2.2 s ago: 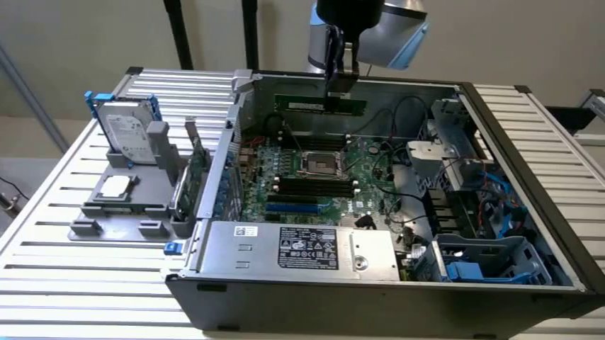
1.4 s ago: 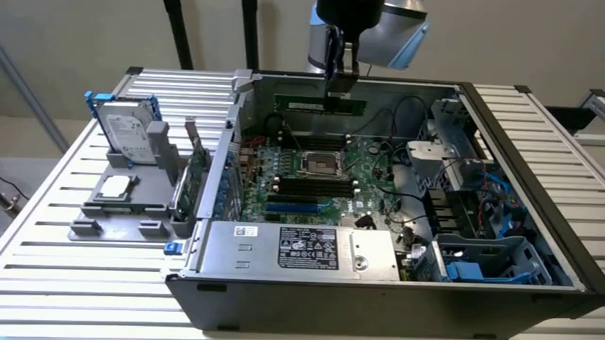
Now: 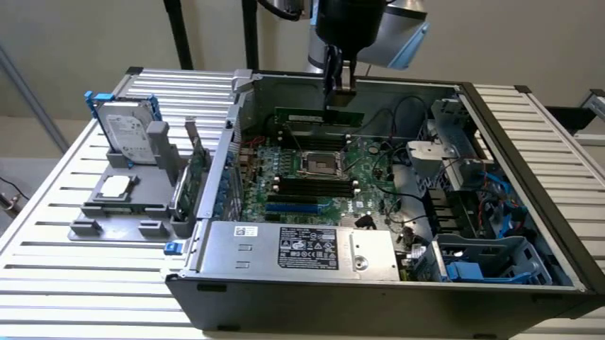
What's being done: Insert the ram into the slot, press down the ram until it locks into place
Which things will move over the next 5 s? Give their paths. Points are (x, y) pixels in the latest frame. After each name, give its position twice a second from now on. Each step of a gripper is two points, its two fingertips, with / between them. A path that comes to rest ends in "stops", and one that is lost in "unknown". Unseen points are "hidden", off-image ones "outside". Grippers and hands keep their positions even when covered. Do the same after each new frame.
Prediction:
green RAM stick: (320, 117) (320, 121) (320, 126) (320, 131) (319, 136) (319, 142) (319, 148) (320, 153) (319, 158) (319, 163) (318, 167)
black robot gripper: (326, 115)/(326, 111) (326, 120)/(326, 116) (326, 125)/(326, 121) (325, 130)/(325, 127) (325, 135)/(325, 131) (325, 141)/(325, 137) (326, 147)/(326, 143) (326, 152)/(326, 148) (326, 157)/(326, 153) (325, 162)/(325, 159) (325, 166)/(325, 163)

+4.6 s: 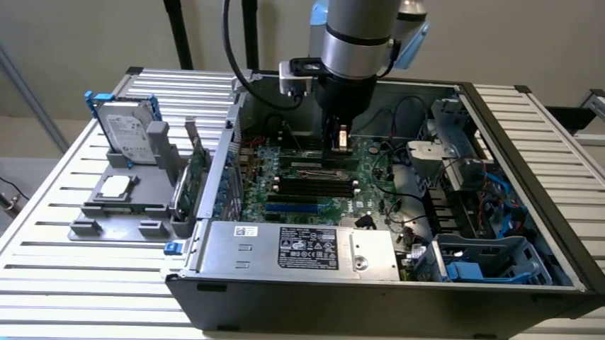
green RAM stick: (319, 164) (318, 168) (317, 172) (317, 176) (317, 178) stops
black robot gripper: (325, 163)/(325, 160) (325, 167)/(325, 163) (325, 171)/(325, 167) (324, 175)/(324, 171) (324, 177)/(324, 173) stops

